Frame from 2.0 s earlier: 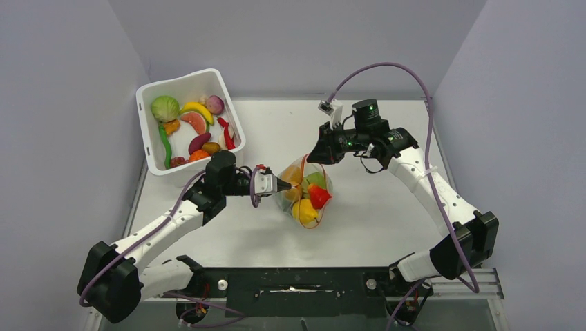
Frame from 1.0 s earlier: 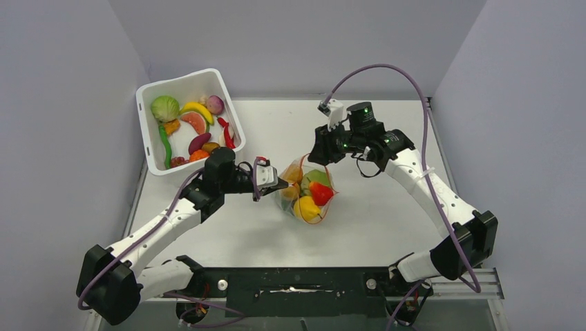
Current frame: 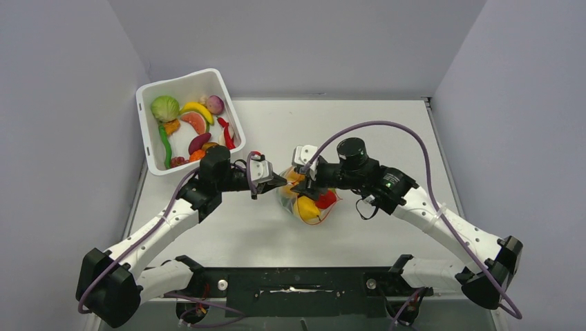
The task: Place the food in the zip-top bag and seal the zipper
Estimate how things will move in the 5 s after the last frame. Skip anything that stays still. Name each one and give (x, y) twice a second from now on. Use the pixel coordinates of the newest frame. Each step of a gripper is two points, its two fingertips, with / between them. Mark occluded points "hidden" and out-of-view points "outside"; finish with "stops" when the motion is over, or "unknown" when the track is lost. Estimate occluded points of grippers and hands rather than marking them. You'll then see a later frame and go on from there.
robot's right gripper: (291, 186)/(294, 171) (289, 188)/(290, 176) (292, 186)/(292, 185) (291, 187)/(291, 186) (288, 189)/(288, 188) (287, 189)/(287, 188) (292, 187)/(292, 185) (303, 183)/(303, 182) (300, 184)/(300, 183) (299, 183)/(299, 182) (302, 180)/(303, 178)

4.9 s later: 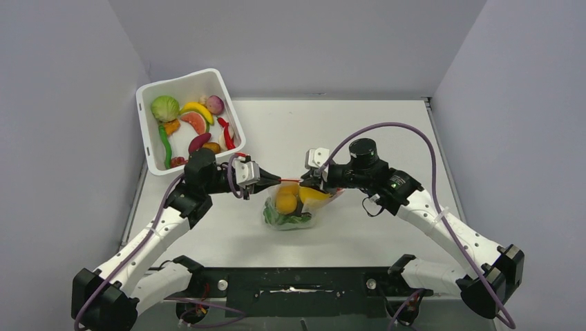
clear zip-top bag of food with red zipper: (296, 202) (304, 196) (310, 197) (310, 200) (313, 196) (318, 197) (319, 199) (316, 200) (311, 201) (307, 202) (305, 199)
robot's left gripper: (280, 180)/(280, 180) (278, 178)/(278, 178) (276, 175)/(276, 175) (273, 174)/(273, 174) (273, 175)/(273, 175) (276, 167)/(279, 181) (289, 173)/(289, 174) (294, 171)/(293, 183) (298, 182)/(298, 182) stops
robot's right gripper: (302, 180)/(302, 179) (312, 177)/(312, 176) (322, 176)/(322, 174) (334, 177)/(335, 176) (339, 179)/(339, 178) (337, 178)/(338, 177) (333, 179)/(334, 178) (330, 181)/(330, 180) (327, 183)/(331, 171) (333, 191)/(339, 174) (326, 202)/(331, 185)

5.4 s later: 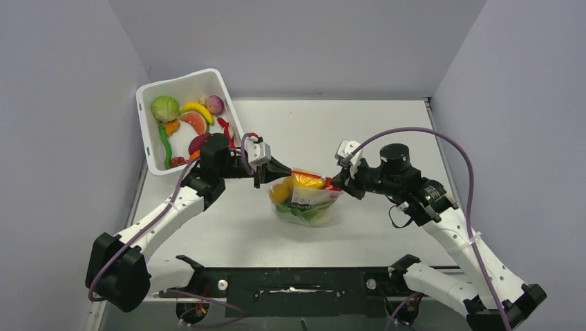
clear zip-top bag of food with red zipper: (304, 197) (305, 198) (302, 203) (301, 203) (298, 202) (309, 205) (313, 205) (314, 204) (314, 205) (314, 202) (316, 192)
robot's left gripper: (292, 172)/(292, 172) (295, 168)/(296, 178) (313, 178)/(311, 190) (314, 182)/(314, 184) (301, 180)/(301, 181) (284, 173)/(284, 185) (282, 185)/(281, 196) (283, 194)/(283, 197) (283, 195)/(283, 195) (286, 185)/(286, 185) (284, 169)/(284, 169)
robot's right gripper: (332, 180)/(332, 180) (324, 181)/(324, 181) (320, 184)/(320, 184) (319, 183)/(319, 183) (322, 182)/(322, 182) (327, 183)/(327, 183) (330, 180)/(330, 180) (330, 181)/(330, 181) (339, 188)/(342, 181) (340, 172)/(340, 172) (342, 166)/(342, 166)

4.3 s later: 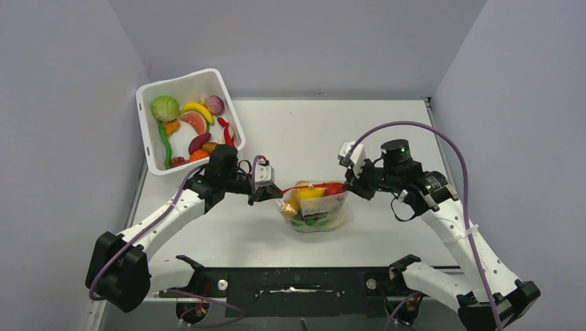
clear zip-top bag of food with red zipper: (313, 206) (315, 196) (317, 187) (312, 178) (307, 169) (309, 176) (312, 183) (313, 174) (314, 164) (305, 170) (295, 176)
robot's left gripper: (283, 194)/(283, 194) (288, 174)/(288, 174) (289, 174)/(289, 174) (290, 166)/(290, 166) (286, 153)/(286, 153) (287, 153)/(287, 153) (296, 164)/(296, 164) (286, 152)/(286, 152) (291, 144)/(291, 144) (297, 147)/(297, 147) (295, 163)/(295, 163)
robot's right gripper: (344, 184)/(344, 184) (337, 164)/(337, 164) (335, 157)/(335, 157) (332, 155)/(332, 155) (337, 140)/(337, 140) (347, 147)/(347, 147) (333, 150)/(333, 150) (350, 125)/(350, 125) (344, 125)/(344, 125) (343, 130)/(343, 130) (341, 157)/(342, 156)

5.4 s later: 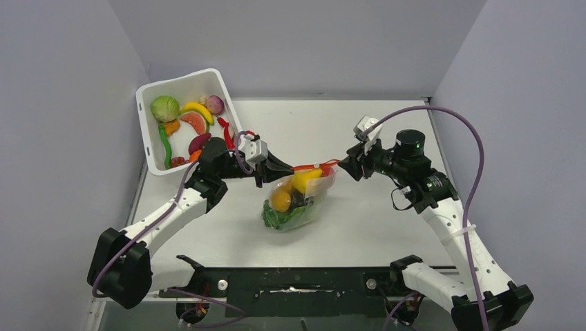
clear zip-top bag of food with red zipper: (296, 196) (291, 196) (291, 198) (292, 198) (292, 198) (296, 193) (299, 194) (302, 195) (312, 196) (315, 190) (335, 174)
robot's left gripper: (294, 170)/(294, 170) (293, 175)/(293, 175) (292, 177)/(292, 177) (292, 177)/(292, 177) (290, 177)/(290, 177) (282, 173)/(282, 173) (282, 175)/(282, 175) (281, 176)/(281, 176) (284, 169)/(284, 171) (276, 154)/(282, 169) (260, 148)/(273, 167)
robot's right gripper: (339, 161)/(345, 152) (318, 170)/(322, 154) (316, 175)/(317, 160) (313, 174)/(313, 164) (312, 169)/(312, 169) (316, 167)/(316, 166) (334, 163)/(334, 162) (346, 161)/(347, 160) (350, 168)/(351, 168) (343, 169)/(343, 168) (373, 141)/(374, 141)

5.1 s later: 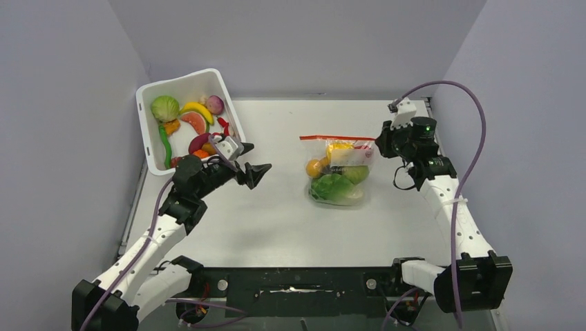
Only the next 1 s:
clear zip-top bag of food with red zipper: (340, 170) (355, 160) (359, 156)
robot's left gripper: (254, 146)/(270, 163) (241, 151)/(260, 159) (224, 146)/(245, 146)
robot's right gripper: (379, 140)/(380, 140) (396, 142)/(404, 143) (392, 134)/(419, 139)

